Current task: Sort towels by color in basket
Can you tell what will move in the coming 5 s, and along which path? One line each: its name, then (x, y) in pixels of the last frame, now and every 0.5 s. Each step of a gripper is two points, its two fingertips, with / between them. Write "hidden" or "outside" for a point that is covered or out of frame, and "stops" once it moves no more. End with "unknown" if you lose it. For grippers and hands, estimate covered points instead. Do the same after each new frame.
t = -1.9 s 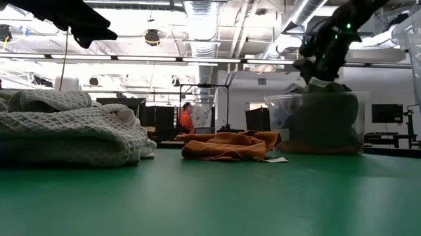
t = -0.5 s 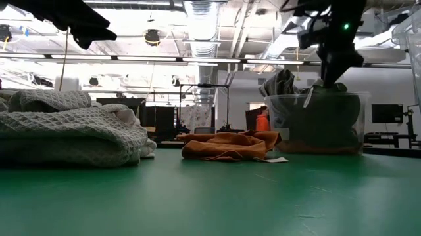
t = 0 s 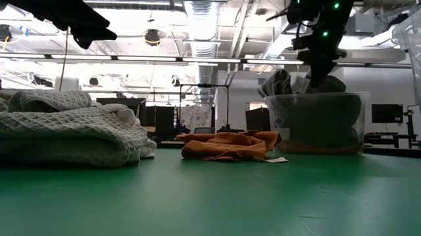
clear plastic bin: (318, 123) (318, 123) (317, 123) (317, 123) (317, 123) (317, 123) (317, 123) (317, 123) (316, 123) (312, 123) (308, 123)
dark green towel: (328, 108) (328, 114) (329, 116) (330, 115) (331, 111) (331, 108) (331, 108) (331, 109) (330, 111) (326, 111) (322, 111)
dark gray striped towel: (280, 96) (282, 101) (282, 102) (282, 101) (282, 100) (288, 101) (298, 102) (305, 105) (299, 118) (296, 117) (292, 116)
robot's right gripper: (305, 88)/(306, 87) (305, 123)/(305, 123) (302, 117)/(305, 118) (311, 118)/(322, 119) (297, 72)/(308, 75) (260, 78)/(268, 78) (270, 92)/(271, 92) (324, 96)/(325, 96) (311, 129)/(312, 129) (295, 118)/(298, 119) (300, 137)/(304, 137)

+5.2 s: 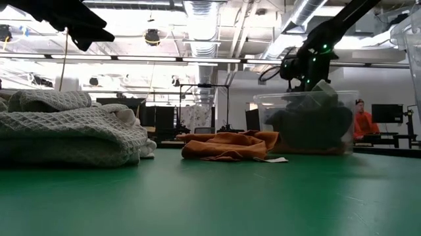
dark gray striped towel: (291, 115) (291, 113) (291, 111) (291, 109) (290, 112) (286, 113) (284, 112) (283, 114) stops
robot's right gripper: (301, 129)/(304, 129) (298, 122)/(301, 123) (294, 102)/(307, 105) (297, 79)/(310, 80) (278, 86)/(289, 86) (287, 110)/(297, 108) (286, 92)/(296, 91) (289, 125)/(300, 124) (295, 111)/(309, 112) (307, 128)/(319, 123) (313, 130)/(314, 118)

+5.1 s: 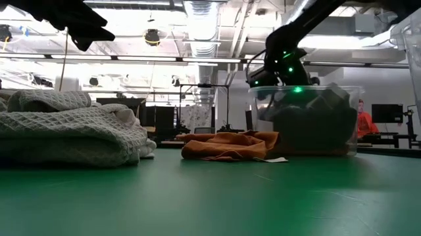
orange towel: (230, 146) (230, 146) (230, 146) (230, 146) (230, 146) (230, 146) (230, 147) (230, 137) (226, 89) (241, 41) (257, 66)
robot's left gripper: (113, 38)/(107, 27) (112, 39)/(106, 28) (112, 39)/(106, 28) (113, 38)/(107, 28) (123, 36)/(118, 26) (151, 75)/(148, 69) (149, 47)/(145, 40) (131, 41)/(125, 32) stops
robot's right gripper: (313, 129)/(312, 117) (301, 101)/(302, 89) (300, 113)/(302, 101) (298, 66)/(308, 58) (261, 55)/(271, 56) (235, 60)/(242, 62) (205, 110)/(213, 106) (211, 156)/(218, 146) (215, 140)/(216, 140) (243, 28)/(244, 27) (266, 73)/(267, 72)

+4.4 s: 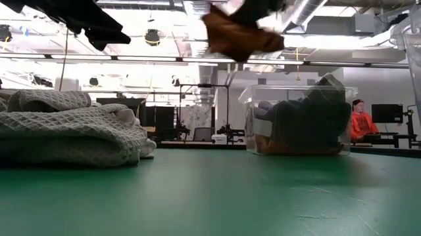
orange towel: (238, 36) (254, 61) (270, 85) (283, 104) stops
robot's left gripper: (128, 40)/(122, 31) (128, 40)/(122, 30) (128, 40)/(122, 30) (128, 40)/(122, 31) (128, 40)/(122, 31) (120, 45)/(110, 34) (98, 74)/(84, 64) (83, 87)/(75, 88) (62, 107)/(56, 109) (109, 67)/(109, 67) (75, 72)/(74, 72)
robot's right gripper: (229, 31)/(230, 30) (266, 59)/(267, 58) (274, 101)/(275, 100) (275, 114)/(277, 114) (271, 82)/(279, 84) (242, 46)/(248, 50) (229, 45)/(236, 48) (230, 51)/(239, 52) (230, 51)/(238, 52) (217, 34)/(224, 38) (216, 35)/(222, 38)

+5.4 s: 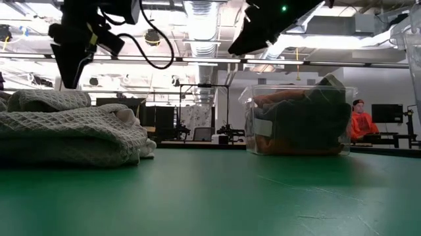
white towel: hidden hidden hidden hidden (100, 73) (164, 71) (186, 76) (211, 58) (236, 20) hidden hidden
robot's left gripper: (71, 85)/(68, 85) (39, 96)/(37, 99) (39, 114)/(37, 115) (81, 87)/(81, 87) (147, 27)/(147, 27) outside outside outside outside outside outside
robot's right gripper: (225, 55)/(231, 56) (224, 54)/(230, 55) (223, 52)/(230, 53) (222, 51)/(228, 53) (194, 16)/(200, 19) (179, 8)/(186, 12) (167, 15)/(175, 19) (189, 10)/(189, 10) outside outside outside

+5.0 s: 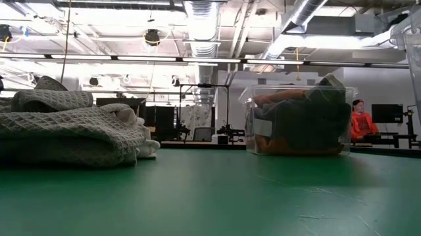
white towel: hidden (399, 11) (400, 12) (409, 20) (413, 35) (413, 43) stops
light gray waffle towel: (49, 102) (49, 102) (49, 102) (49, 102) (49, 102) (49, 102) (49, 102) (49, 102) (49, 102) (49, 103) (93, 83)
robot's left gripper: outside (149, 5)/outside (153, 6)/outside (163, 13)/(161, 2) (154, 6)/outside (152, 7)/outside (145, 6)/outside (112, 8)/outside (99, 76)/(77, 68) (92, 105)/(70, 105) (137, 53)/(137, 53)
robot's right gripper: outside outside outside outside outside outside outside outside/(371, 17) (249, 2)/(256, 20) (210, 21)/(220, 36) (204, 6)/(211, 22)

